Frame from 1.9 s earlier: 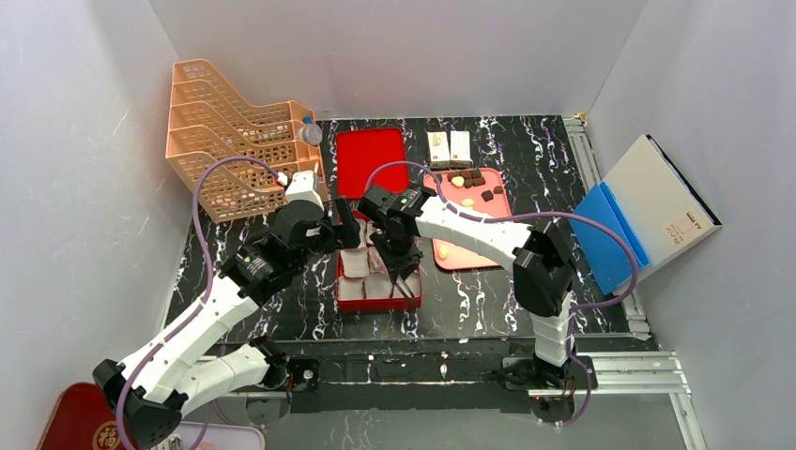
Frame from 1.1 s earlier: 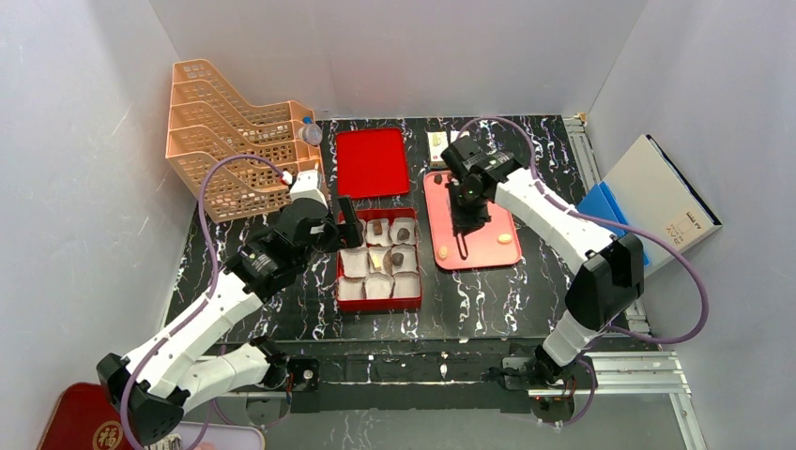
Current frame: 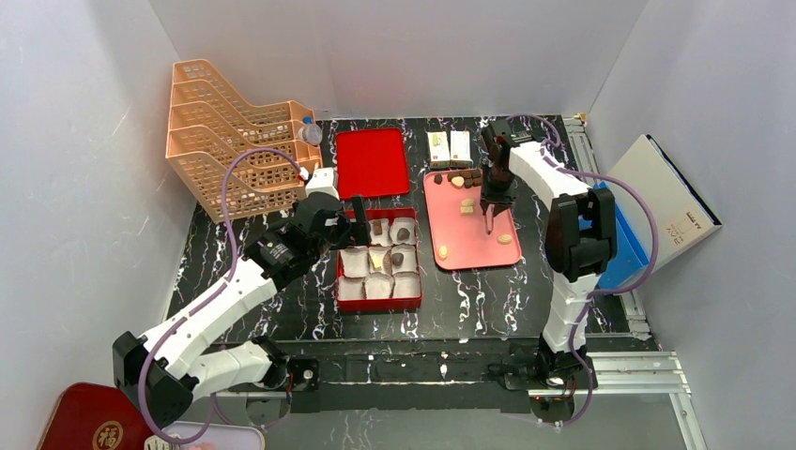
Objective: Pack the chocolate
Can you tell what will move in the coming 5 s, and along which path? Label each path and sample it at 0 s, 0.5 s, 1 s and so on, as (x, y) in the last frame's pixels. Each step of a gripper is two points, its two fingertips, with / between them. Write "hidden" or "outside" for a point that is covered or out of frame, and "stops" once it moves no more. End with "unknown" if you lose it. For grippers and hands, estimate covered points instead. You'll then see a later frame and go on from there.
pink-tipped tongs: (489, 208) (491, 212) (494, 215) (488, 212) (482, 209) (431, 235) (390, 266) (378, 271) stops
robot's left gripper: (333, 228)/(368, 224) (336, 228)/(372, 224) (337, 228)/(372, 224) (338, 227)/(373, 222) (338, 226)/(373, 222) (328, 220)/(364, 214) (304, 213)/(341, 204) (293, 217)/(330, 207) (286, 219)/(323, 209) (285, 220)/(322, 209) (279, 226)/(317, 215)
robot's right gripper: (484, 213)/(493, 214) (486, 216)/(497, 218) (487, 218)/(502, 220) (489, 220)/(498, 221) (490, 218)/(498, 220) (464, 219)/(473, 218) (407, 253)/(417, 249) (380, 280)/(389, 276) (373, 280)/(382, 276) stops

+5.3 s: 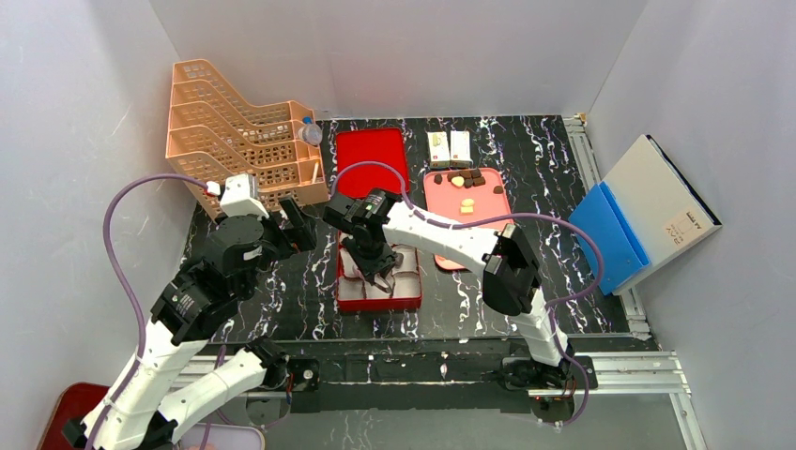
pink-tipped tongs: (374, 273) (375, 275) (376, 276) (376, 278) (375, 277) (374, 275) (374, 273) (374, 268) (377, 259) (414, 238) (467, 226)
robot's left gripper: (276, 226)/(314, 216) (276, 226)/(314, 216) (276, 226)/(315, 216) (276, 226)/(315, 216) (276, 226)/(315, 216) (277, 226)/(316, 216) (277, 226)/(316, 216) (278, 226)/(317, 216) (279, 226)/(318, 216) (288, 228)/(326, 218) (299, 229)/(337, 220)
robot's right gripper: (372, 282)/(382, 277) (372, 282)/(382, 277) (374, 285)/(384, 279) (378, 289)/(387, 284) (375, 285)/(384, 280) (374, 278)/(382, 274) (372, 278)/(383, 273) (373, 275)/(381, 271) (373, 262)/(381, 259) (424, 231)/(432, 229) (471, 237)/(483, 237)

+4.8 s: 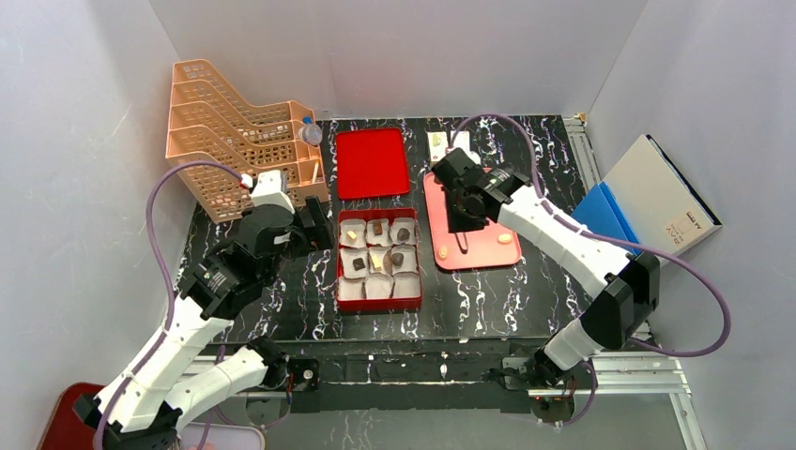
pink-tipped tongs: (456, 221) (473, 229) (473, 231) (473, 231) (473, 231) (472, 228) (471, 217) (444, 243) (430, 266) (425, 282) (420, 298)
rectangular white chocolate: hidden hidden hidden hidden hidden hidden (464, 188) (430, 213) (414, 234) (408, 251) (402, 268)
robot's right gripper: (453, 229)/(463, 228) (470, 234)/(482, 234) (469, 242)/(481, 242) (468, 243)/(481, 243) (469, 237)/(482, 236) (470, 232)/(478, 231) (471, 221)/(479, 221) (441, 249)/(449, 247) (424, 296)/(432, 292) (427, 304)/(436, 301) (424, 306)/(433, 303)

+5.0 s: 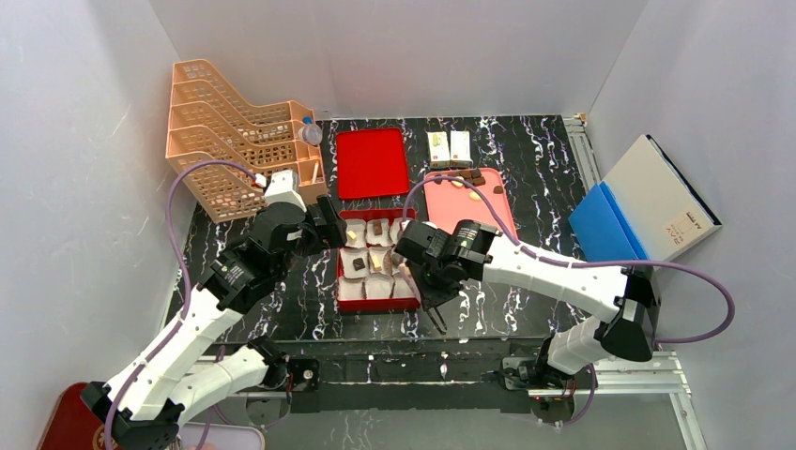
pink-tipped tongs: (420, 298) (420, 299) (420, 300) (421, 300) (422, 299) (422, 298) (438, 287) (456, 274) (458, 269) stops
robot's right gripper: (425, 306)/(434, 303) (424, 307)/(432, 304) (424, 306)/(432, 303) (423, 306)/(434, 302) (423, 305)/(433, 301) (423, 305)/(434, 300) (431, 290)/(440, 287) (459, 278)/(468, 277) (456, 275)/(465, 274) stops

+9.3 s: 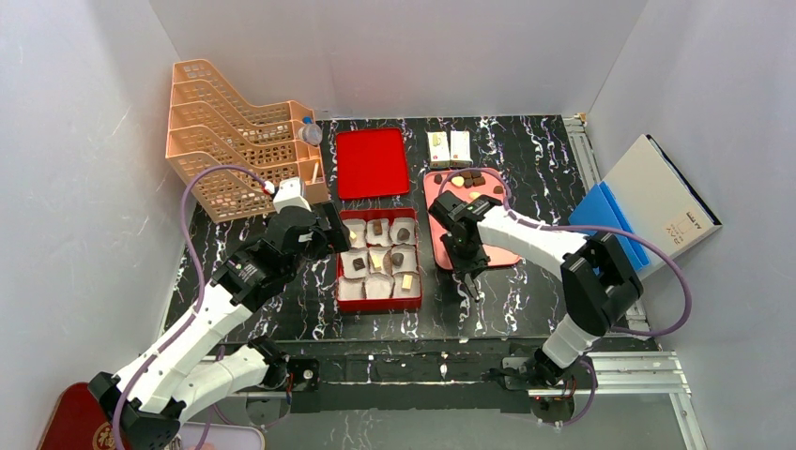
pink-tipped tongs: (461, 273) (456, 269) (451, 265) (446, 260) (428, 272) (408, 286) (401, 292) (400, 293) (403, 289) (407, 285) (447, 258)
oval white chocolate: hidden hidden hidden (428, 230) (407, 244) (385, 258) (375, 265) (372, 269) (372, 279) (372, 289) (372, 290)
robot's right gripper: (462, 279)/(473, 276) (460, 274)/(469, 271) (459, 264)/(467, 262) (449, 266)/(457, 263) (418, 293)/(426, 289) (407, 300)/(415, 296) (402, 301)/(410, 296) (401, 303)/(409, 297) (400, 303)/(410, 298) (413, 287)/(421, 283) (473, 260)/(481, 258)

